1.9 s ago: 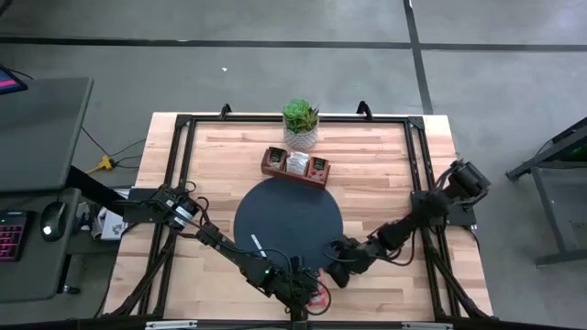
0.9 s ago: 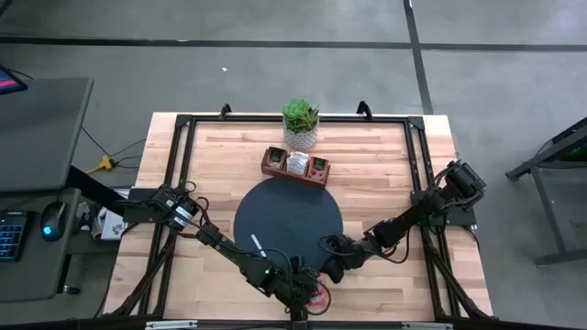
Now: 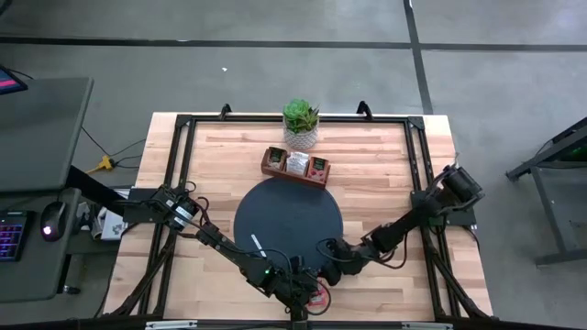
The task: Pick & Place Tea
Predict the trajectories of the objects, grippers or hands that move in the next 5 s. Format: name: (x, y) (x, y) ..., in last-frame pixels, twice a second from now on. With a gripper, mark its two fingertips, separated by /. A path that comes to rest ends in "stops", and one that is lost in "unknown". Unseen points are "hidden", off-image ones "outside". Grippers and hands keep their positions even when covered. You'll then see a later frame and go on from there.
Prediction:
pink tea bag: (315, 278) (315, 278) (315, 278) (315, 278) (315, 278) (315, 278) (315, 278) (315, 278) (315, 278) (315, 277) (319, 261)
robot's left gripper: (313, 286)/(314, 293) (313, 286)/(313, 293) (313, 287)/(313, 295) (314, 289)/(314, 297) (314, 288)/(314, 296) (314, 288)/(314, 296) (314, 288)/(314, 296) (314, 288)/(314, 296) (314, 289)/(314, 296) (315, 279)/(315, 287) (307, 270)/(307, 278)
robot's right gripper: (319, 276)/(324, 272) (315, 280)/(319, 275) (319, 273)/(320, 273) (323, 269)/(324, 269) (321, 275)/(325, 269) (318, 275)/(323, 268) (314, 279)/(319, 273) (319, 274)/(320, 274) (320, 274)/(320, 274) (321, 274)/(321, 274) (322, 261)/(322, 261)

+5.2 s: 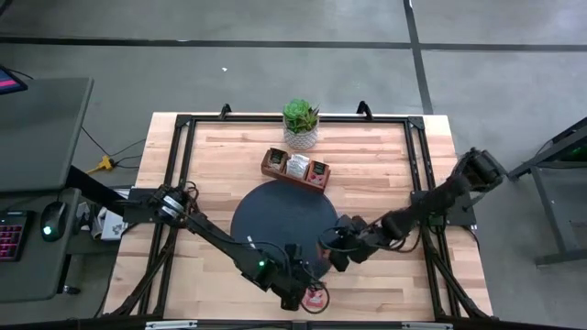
pink tea bag: (322, 250) (322, 205) (320, 173) stops
robot's left gripper: (307, 272)/(307, 280) (305, 266)/(304, 273) (295, 254)/(294, 261) (290, 255)/(288, 260) (290, 257)/(288, 263) (289, 256)/(288, 262) (301, 271)/(301, 278) (317, 294)/(318, 302) (315, 299)/(316, 307) (312, 295)/(314, 303) (311, 297)/(312, 304)
robot's right gripper: (329, 247)/(329, 247) (329, 204)/(329, 204) (321, 166)/(321, 166) (318, 165)/(318, 165) (319, 167)/(319, 166) (316, 169)/(321, 163) (326, 188)/(329, 181) (334, 226)/(335, 217) (345, 249)/(346, 241) stops

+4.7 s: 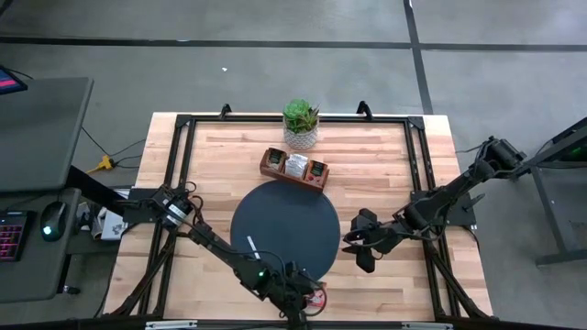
robot's right gripper: (342, 251)/(343, 242) (342, 249)/(343, 240) (344, 259)/(345, 251) (334, 275)/(336, 268) (327, 278)/(330, 272) (325, 280)/(328, 274) (327, 280)/(330, 275) (327, 280)/(330, 275) (321, 288)/(325, 282) (322, 282)/(322, 281) (322, 277)/(322, 277)

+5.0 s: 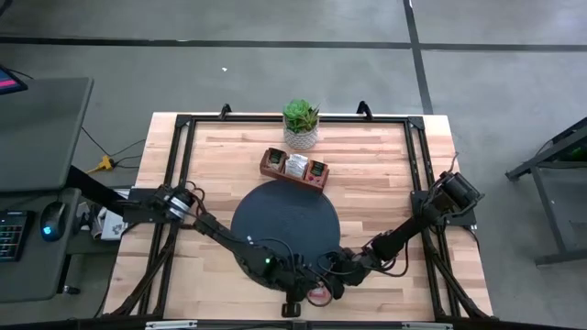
pink tea bag: (318, 286) (317, 273) (316, 229) (315, 185) (315, 168) stops
robot's left gripper: (308, 289)/(307, 297) (302, 274)/(301, 282) (295, 270)/(294, 277) (283, 256)/(281, 261) (278, 254)/(275, 259) (278, 254)/(275, 259) (278, 254)/(275, 259) (277, 257)/(274, 262) (273, 252)/(270, 258) (251, 222)/(249, 227) (252, 201)/(252, 207)
robot's right gripper: (322, 277)/(322, 277) (323, 265)/(323, 265) (322, 231)/(322, 231) (317, 178)/(317, 178) (317, 164)/(317, 164) (319, 168)/(319, 168) (318, 170)/(318, 170) (318, 171)/(318, 171) (316, 173)/(322, 167) (340, 179)/(345, 173) (357, 187)/(357, 187)

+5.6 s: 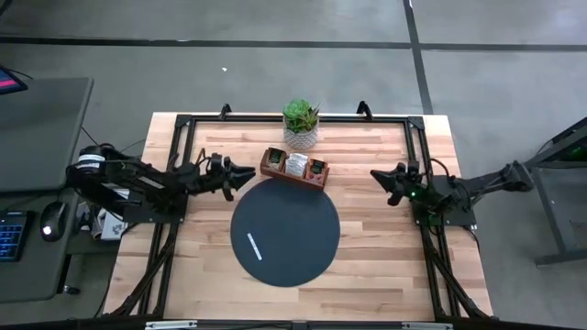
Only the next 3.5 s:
robot's left gripper: (255, 170)/(255, 174) (248, 151)/(248, 155) (239, 160)/(238, 160) (237, 163)/(237, 163) (236, 176)/(236, 176) (229, 179)/(229, 179) (232, 187)/(232, 187) (232, 190)/(232, 190)

